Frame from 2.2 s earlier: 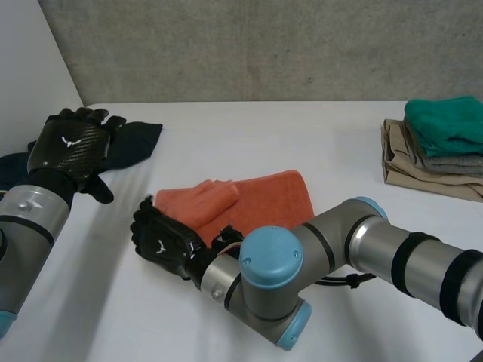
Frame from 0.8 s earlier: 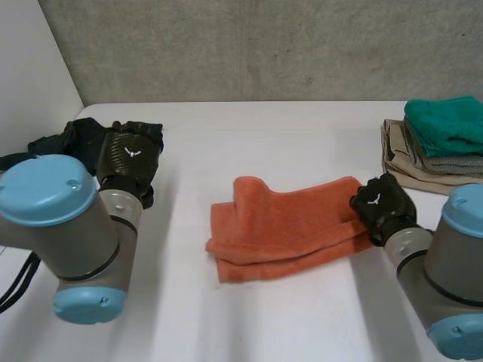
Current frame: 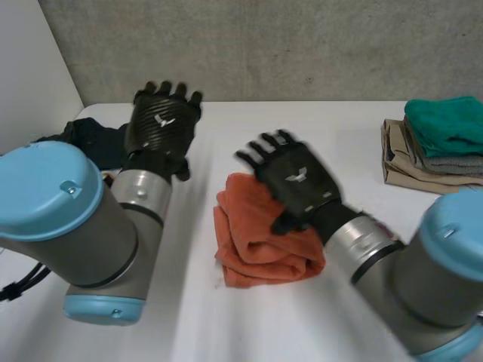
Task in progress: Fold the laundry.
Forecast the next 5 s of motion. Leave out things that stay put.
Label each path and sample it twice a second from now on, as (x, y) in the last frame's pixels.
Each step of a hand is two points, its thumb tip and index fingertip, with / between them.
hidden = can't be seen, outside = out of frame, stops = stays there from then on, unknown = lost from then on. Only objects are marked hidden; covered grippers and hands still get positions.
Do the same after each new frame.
orange towel: (266, 232) (266, 234) (264, 236) (263, 236) (255, 219) (253, 209) (347, 63) (398, 65) (437, 104) (445, 112) (445, 112)
left robot hand: (184, 176)/(198, 95) (248, 218)/(267, 146) (219, 225)/(238, 157) (263, 212)/(319, 138) (259, 210)/(312, 136) (252, 204)/(303, 131) (245, 173)/(295, 93) (246, 172)/(297, 90) (250, 180)/(303, 97) (185, 147)/(223, 64) (75, 125)/(86, 72)
right robot hand: (277, 228)/(239, 154) (312, 232)/(291, 164) (312, 243)/(283, 180) (282, 287)/(246, 225) (275, 250)/(252, 213) (278, 238)/(260, 202) (372, 85)/(363, 49) outside outside outside (385, 165)/(361, 94)

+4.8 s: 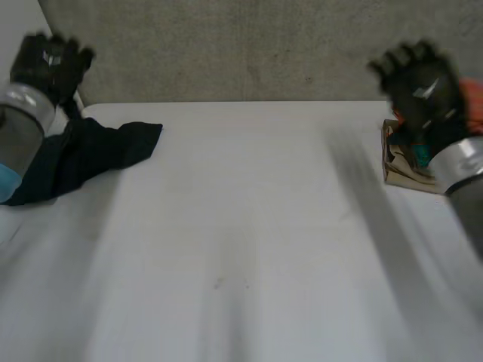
dark navy shorts: (79, 157) (86, 149) (183, 183) (217, 203) (219, 205) (219, 205) (217, 201) (213, 185) (214, 192) (219, 216) (217, 211)
left robot hand: (76, 118)/(90, 54) (72, 136)/(80, 100) (223, 171)/(248, 140) (210, 184)/(230, 119) (116, 226)/(141, 178) (125, 252)/(142, 210) (131, 252)/(146, 215) (128, 214)/(144, 181) (137, 173)/(154, 146) (157, 140)/(176, 119) (147, 143)/(165, 119)
right robot hand: (394, 140)/(372, 65) (372, 203)/(344, 137) (383, 209)/(358, 144) (377, 219)/(352, 154) (329, 260)/(305, 198) (316, 288)/(287, 232) (295, 270)/(268, 226) (289, 209)/(269, 176) (308, 180)/(290, 147) (333, 177)/(315, 142) (300, 205)/(277, 155)

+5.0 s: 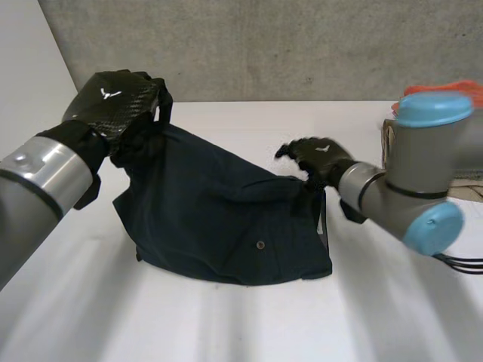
dark navy shorts: (217, 211) (234, 140) (253, 204) (248, 200) (243, 196) (242, 233) (241, 255) (241, 254) (240, 252) (242, 250) (243, 247)
left robot hand: (147, 143)/(165, 119) (125, 117)/(141, 84) (146, 158)/(163, 137) (155, 214)/(172, 187) (165, 270)/(182, 238) (165, 240)/(183, 205) (170, 218)/(187, 189) (168, 214)/(182, 193) (154, 227)/(167, 205) (165, 290)/(180, 263) (175, 353)/(192, 321)
right robot hand: (300, 205)/(277, 155) (364, 79)/(343, 49) (351, 142)/(330, 121) (345, 185)/(323, 159) (338, 228)/(317, 198) (353, 270)/(325, 237) (361, 297)/(329, 262) (359, 299)/(326, 262) (356, 293)/(325, 255) (355, 277)/(329, 240) (355, 262)/(334, 225)

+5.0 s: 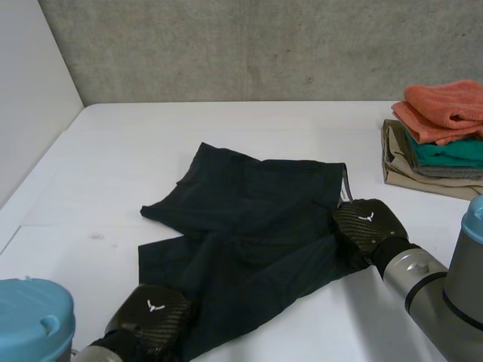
dark navy shorts: (243, 247) (262, 257) (287, 245) (287, 210) (287, 213) (286, 210) (284, 210) (277, 222) (273, 231) (273, 232) (261, 225)
left robot hand: (175, 353)/(192, 321) (162, 342)/(184, 299) (198, 222)/(218, 189) (214, 147)/(228, 115) (209, 155)/(228, 83) (190, 181)/(207, 105) (182, 206)/(197, 128) (219, 223)/(230, 156) (242, 217)/(256, 154) (270, 173)/(313, 100) (265, 192)/(313, 121)
right robot hand: (355, 262)/(334, 225) (397, 289)/(365, 248) (415, 264)/(379, 225) (374, 179)/(356, 156) (392, 204)/(373, 172) (321, 222)/(302, 192) (270, 237)/(250, 204) (296, 237)/(275, 189) (319, 231)/(293, 170) (318, 260)/(296, 185) (300, 253)/(276, 215)

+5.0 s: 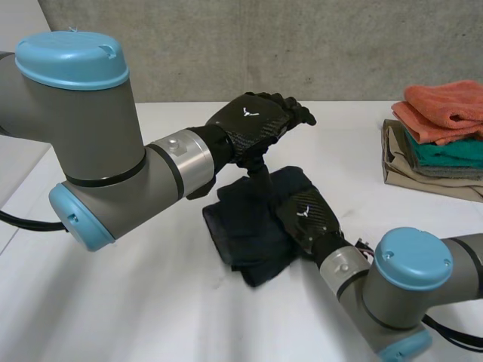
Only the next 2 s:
orange towel: (445, 112) (445, 112) (445, 112) (445, 112) (442, 128)
dark navy shorts: (261, 225) (298, 102) (328, 170) (432, 26) (453, 113)
left robot hand: (265, 192)/(313, 121) (260, 146)/(308, 60) (258, 164)/(305, 86) (258, 161)/(304, 81) (261, 181)/(308, 104)
right robot hand: (300, 253)/(276, 215) (332, 113)/(311, 68) (356, 167)/(338, 134) outside outside

